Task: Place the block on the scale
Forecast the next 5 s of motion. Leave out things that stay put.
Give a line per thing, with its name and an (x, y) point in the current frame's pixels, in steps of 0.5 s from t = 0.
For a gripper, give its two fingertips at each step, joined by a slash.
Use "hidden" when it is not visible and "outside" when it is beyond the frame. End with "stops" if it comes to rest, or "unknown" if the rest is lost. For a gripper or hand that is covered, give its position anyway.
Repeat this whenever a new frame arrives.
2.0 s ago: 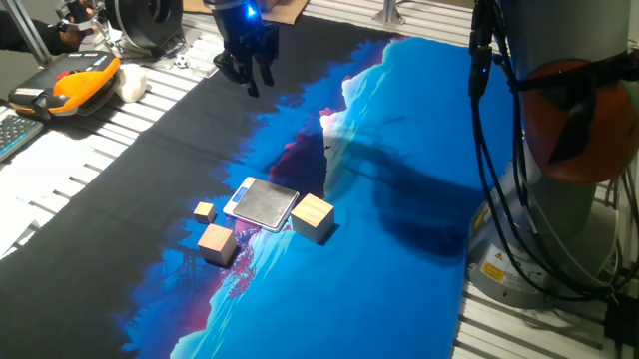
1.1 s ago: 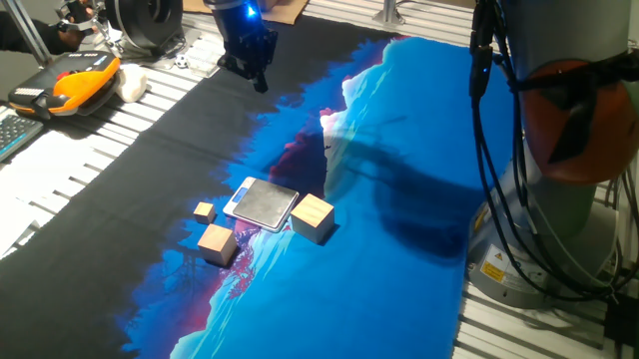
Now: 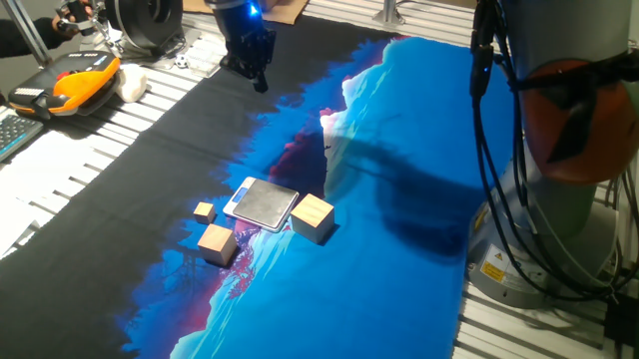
gripper: (261, 89)/(261, 89) (261, 89)/(261, 89) (261, 89)/(261, 89) (260, 89)/(260, 89) (259, 89)/(259, 89) (231, 101)/(242, 95) (214, 135)/(238, 123) (196, 170)/(230, 154) (181, 201)/(217, 184) (183, 207)/(216, 187) (185, 216)/(215, 194)

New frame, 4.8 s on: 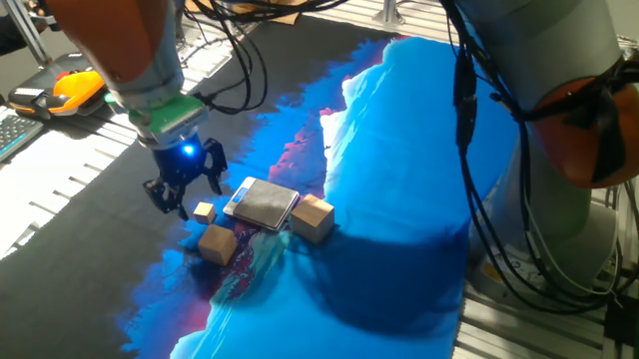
medium wooden block: (217, 245) (217, 245) (217, 245) (217, 245) (217, 245) (217, 245) (217, 245) (217, 245) (217, 246) (218, 234) (224, 217)
gripper: (184, 212)/(214, 190) (183, 217)/(217, 193) (181, 218)/(217, 189) (185, 220)/(214, 197) (180, 235)/(208, 211) (184, 240)/(211, 215) (190, 244)/(215, 219) (194, 251)/(218, 225) (198, 251)/(219, 226) (201, 241)/(217, 222) (206, 220)/(221, 201)

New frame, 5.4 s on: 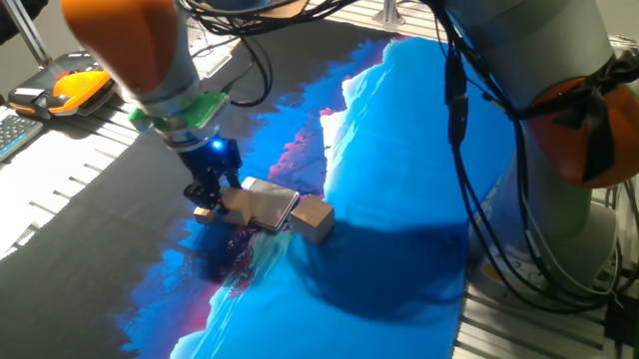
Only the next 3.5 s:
medium wooden block: (236, 205) (244, 203) (254, 201) stops
gripper: (222, 210)/(234, 191) (237, 201)/(249, 183) (246, 201)/(258, 183) (245, 200)/(258, 183) (238, 201)/(258, 177) (226, 197)/(243, 176) (230, 193)/(236, 185) (232, 189)/(232, 189)

